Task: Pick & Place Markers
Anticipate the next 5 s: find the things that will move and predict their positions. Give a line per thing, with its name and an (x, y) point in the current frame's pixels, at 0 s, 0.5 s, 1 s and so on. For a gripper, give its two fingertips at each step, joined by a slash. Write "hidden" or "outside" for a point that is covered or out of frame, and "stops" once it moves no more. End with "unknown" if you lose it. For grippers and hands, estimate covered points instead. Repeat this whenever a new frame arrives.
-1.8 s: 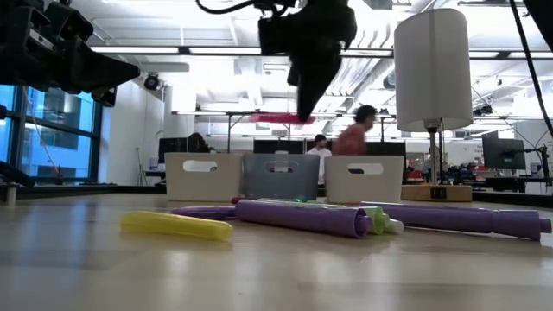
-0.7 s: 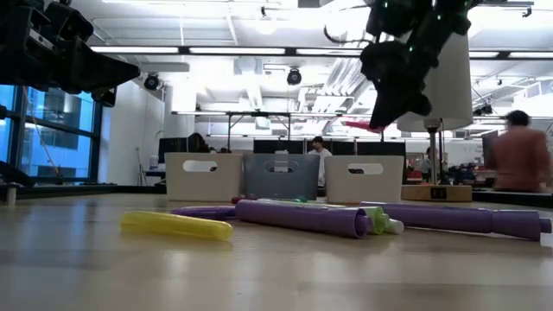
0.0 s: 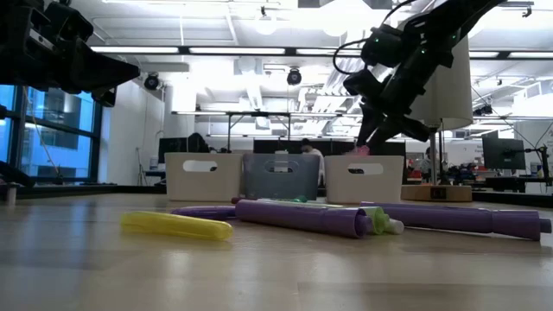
robot's right gripper: (357, 147)/(362, 151) (351, 127)/(361, 137) (363, 96)/(365, 110) (418, 92)/(409, 107) (421, 130)/(413, 143) (410, 149)/(404, 162) (418, 150)/(413, 163) (450, 161)/(442, 176) (478, 196)/(465, 204) (488, 261)/(479, 254) (490, 261)/(486, 258)

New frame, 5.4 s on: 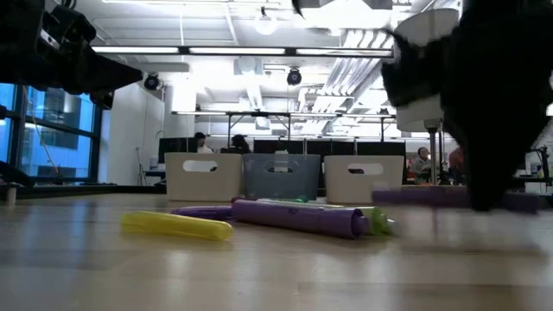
purple highlighter: (458, 200) (375, 146) (293, 92) (226, 45) (222, 31) (219, 20) (220, 23) (219, 30) (214, 58) (208, 98) (217, 132)
robot's left gripper: (141, 72)/(141, 72) (147, 56)/(140, 38) (168, 38)/(162, 15) (199, 18)/outside (221, 7)/outside (228, 7)/outside (228, 5)/outside (228, 5)/outside (222, 42)/(224, 37) (212, 95)/(215, 91) (222, 110)/(228, 105)
robot's right gripper: (476, 213)/(475, 212) (358, 148)/(361, 151) (241, 82)/(245, 87) (221, 39)/(224, 46) (216, 19)/(219, 25) (217, 22)/(219, 28) (217, 22)/(219, 28) (227, 13)/(237, 39) (296, 37)/(306, 55) (316, 42)/(327, 59) (318, 35)/(330, 53)

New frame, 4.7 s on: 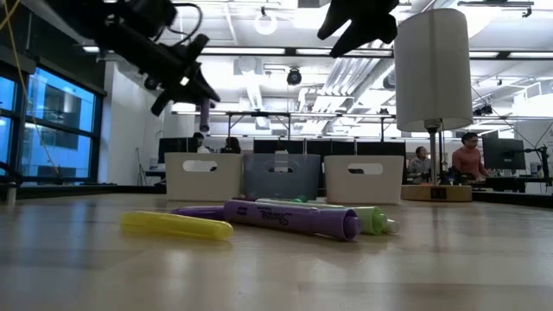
purple highlighter: (205, 113) (225, 145) hidden hidden hidden hidden hidden hidden hidden hidden hidden
robot's left gripper: (216, 103)/(219, 99) (223, 118)/(230, 113) (216, 103)/(222, 97) (191, 72)/(194, 64) (171, 70)/(172, 60) (176, 75)/(177, 64) stops
robot's right gripper: (318, 38)/(329, 56) (318, 35)/(330, 53) (324, 40)/(335, 58) (328, 45)/(344, 67) (329, 78)/(350, 99) (340, 127)/(365, 144) (349, 178)/(384, 196) (343, 216)/(375, 226) (373, 235)/(395, 237) (376, 246)/(395, 246) (362, 249)/(381, 249)

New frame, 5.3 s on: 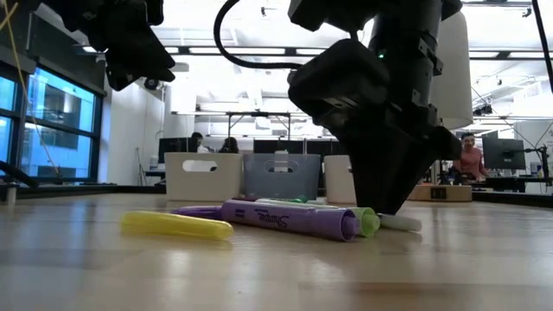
white marker with green cap: (356, 217) (364, 217) (386, 205) (368, 121) (306, 26) (281, 6) (275, 4) (266, 2) (259, 3) stops
robot's left gripper: (173, 74)/(173, 62) (173, 74)/(173, 62) (173, 74)/(173, 62) (189, 49)/(189, 36) outside outside outside outside outside outside outside
robot's right gripper: (369, 250)/(381, 250) (401, 256)/(404, 255) (414, 222)/(415, 222) (379, 126)/(380, 127) (310, 31)/(311, 32) (279, 7)/(280, 9) (275, 7)/(275, 9) (265, 4)/(265, 5) (260, 5)/(261, 7) (260, 8)/(260, 9) (276, 13)/(278, 19)

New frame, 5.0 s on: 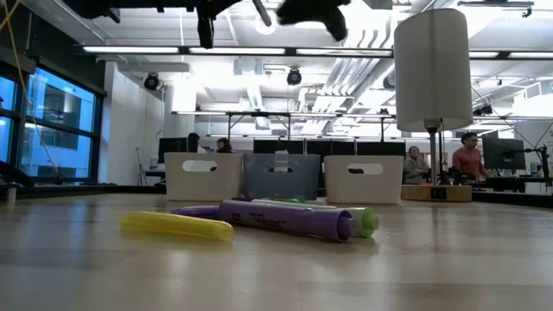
white marker with green cap: (257, 3) (255, 71) (267, 100) (279, 130) hidden hidden hidden hidden hidden hidden hidden
robot's left gripper: outside (259, 64)/(260, 60) (278, 113)/(280, 111) (278, 127)/(281, 125) (270, 133)/(278, 129) (271, 105)/(279, 100) (252, 82)/(261, 77) (218, 84)/(227, 76) (201, 75)/(208, 65) (190, 55)/(193, 41) (170, 41)/(170, 25)
robot's right gripper: (276, 13)/(278, 19) (360, 49)/(367, 58) (394, 57)/(400, 63) (415, 99)/(423, 105) (415, 95)/(420, 102) (418, 95)/(422, 103) (418, 94)/(422, 102) (407, 87)/(409, 95) (358, 93)/(360, 103) (301, 96)/(307, 108) (254, 109)/(261, 115)

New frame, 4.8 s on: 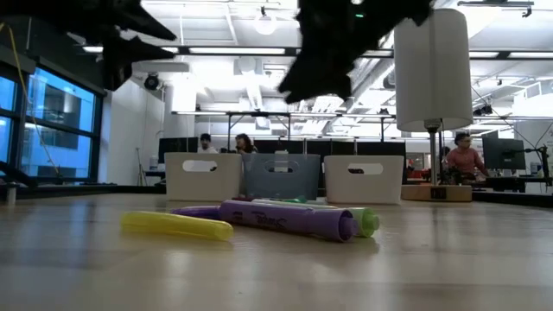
marker with maroon cap: (270, 202) (270, 202) (270, 202) (270, 202) (270, 202) (270, 202) (277, 202) (288, 202) (298, 202) (307, 202) (307, 202)
robot's left gripper: (174, 51)/(175, 36) (166, 27)/(164, 10) (165, 25)/(163, 8) (164, 24)/(162, 7) (163, 22)/(161, 4) (163, 22)/(161, 4) (162, 21)/(159, 2) (161, 18)/outside (161, 18)/outside (158, 15)/outside (154, 10)/outside
robot's right gripper: (276, 91)/(283, 101) (248, 141)/(256, 145) (270, 161)/(274, 164) (273, 193)/(275, 192) (277, 200)/(279, 198) (281, 199)/(283, 195) (287, 203)/(291, 201) (296, 211)/(300, 208) (298, 203)/(303, 200) (307, 207)/(318, 206) (316, 208)/(329, 207)

